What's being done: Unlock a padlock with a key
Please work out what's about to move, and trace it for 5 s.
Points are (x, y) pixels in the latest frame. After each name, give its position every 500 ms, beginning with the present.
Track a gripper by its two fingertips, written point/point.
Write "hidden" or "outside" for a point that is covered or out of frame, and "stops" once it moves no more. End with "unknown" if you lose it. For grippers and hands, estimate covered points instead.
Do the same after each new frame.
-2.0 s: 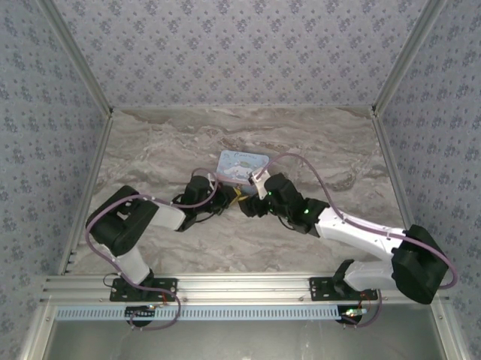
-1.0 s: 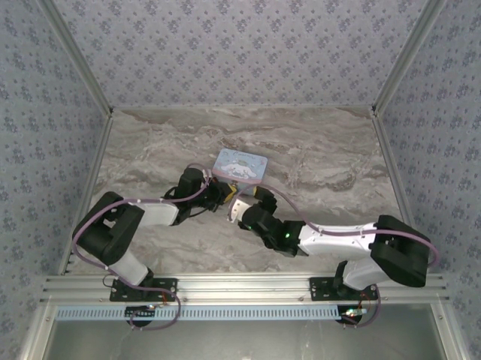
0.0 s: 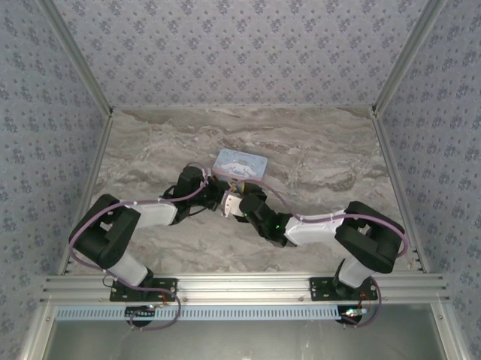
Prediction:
small blue padlock: (232, 190) (232, 189) (232, 188) (231, 187) (230, 185) (229, 184) (229, 184) (231, 184) (241, 186) (248, 187) (249, 187)
small metal key: hidden hidden hidden hidden hidden hidden (234, 191) (236, 191) (245, 192) (251, 193) (252, 193)
robot's left gripper: (235, 188)/(235, 188) (234, 188)/(234, 188) (234, 186)/(234, 186) (234, 186)/(234, 185) (233, 184)/(233, 184) (233, 183)/(233, 183) (233, 183)/(233, 183) (235, 184)/(235, 182) (234, 191)/(237, 184) (208, 177)/(219, 163) (212, 170)/(227, 158)
robot's right gripper: (237, 199)/(243, 184) (237, 195)/(240, 188) (238, 192)/(239, 190) (237, 191)/(239, 188) (237, 189)/(237, 189) (237, 188)/(238, 187) (237, 188)/(238, 187) (239, 189)/(239, 188) (248, 190)/(248, 189) (251, 192)/(251, 192) (251, 192)/(251, 192)

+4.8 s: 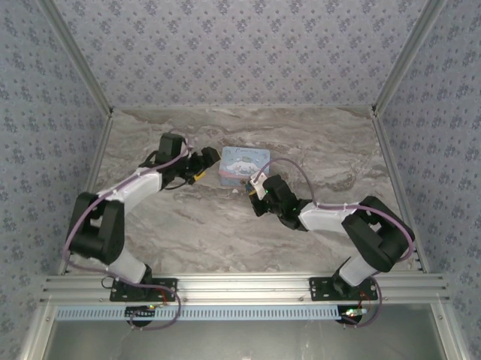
light blue tin box: (244, 166) (244, 166) (244, 166) (242, 168) (239, 170) (237, 172) stops
small blue padlock: (249, 187) (249, 187) (250, 186) (252, 186) (256, 187) (259, 187) (255, 190) (253, 192) stops
small metal key: (252, 193) (252, 193) (253, 192) (257, 192) (261, 192) (264, 193) (258, 197) (254, 199) (253, 200) stops
robot's left gripper: (206, 170)/(220, 157) (219, 165)/(233, 153) (220, 168)/(232, 159) (218, 176)/(229, 167) (222, 186)/(233, 177) (223, 190)/(234, 181) (220, 191)/(231, 181) stops
robot's right gripper: (251, 192)/(251, 192) (251, 192)/(251, 192) (251, 193)/(251, 192) (256, 193)/(256, 193) (261, 194)/(262, 193) (264, 193)/(264, 193) (265, 191)/(268, 191) (263, 188)/(272, 188) (246, 183)/(256, 182) (241, 184)/(250, 183) (241, 186)/(248, 186)

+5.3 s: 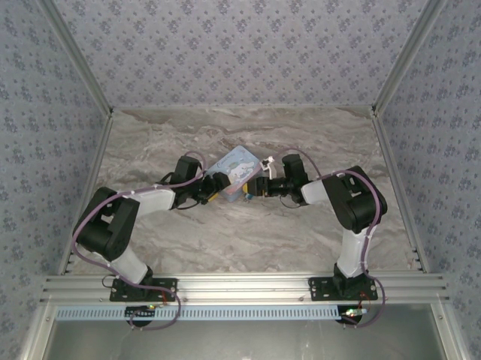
small blue padlock: (248, 194) (249, 194) (250, 193) (250, 193) (251, 191) (255, 187) (263, 195) (274, 208) (273, 223) (267, 227) (262, 227)
small metal key: (247, 201) (247, 201) (249, 201) (249, 200) (248, 198) (252, 194) (261, 202) (273, 215) (273, 231) (268, 235) (262, 235)
robot's left gripper: (218, 192)/(230, 182) (218, 192)/(229, 182) (218, 192)/(229, 182) (217, 192)/(229, 182) (217, 193)/(229, 183) (215, 194)/(227, 184) (206, 191)/(219, 180) (192, 173)/(212, 164) (170, 157)/(193, 150) (158, 164)/(182, 156) (157, 166)/(181, 158)
robot's right gripper: (243, 187)/(249, 187) (246, 188)/(250, 188) (249, 188)/(250, 188) (250, 187)/(251, 187) (251, 186)/(251, 186) (256, 181)/(256, 181) (265, 183)/(265, 183) (276, 200)/(276, 200) (273, 220)/(273, 220) (261, 221)/(261, 221) (258, 221)/(259, 221)

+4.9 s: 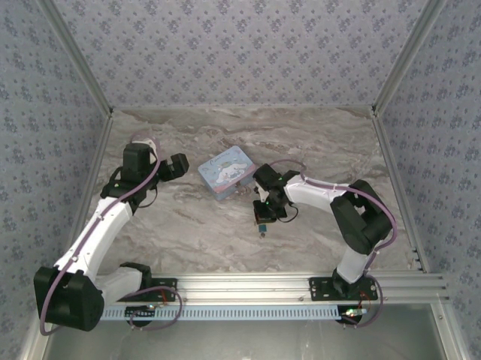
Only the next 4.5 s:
robot's left gripper: (157, 166)/(182, 158) (155, 166)/(180, 157) (150, 165)/(173, 154) (149, 173)/(171, 160) (146, 177)/(168, 165) (139, 175)/(163, 164) (137, 173)/(162, 162) (137, 174)/(162, 163) (133, 171)/(161, 167) (137, 172)/(163, 170)
robot's right gripper: (258, 221)/(259, 221) (255, 217)/(263, 216) (276, 190)/(291, 190) (300, 177)/(320, 183) (328, 169)/(352, 179) (338, 173)/(364, 181) (332, 173)/(359, 178) (321, 175)/(347, 176) (321, 167)/(347, 168) (321, 168)/(347, 169)

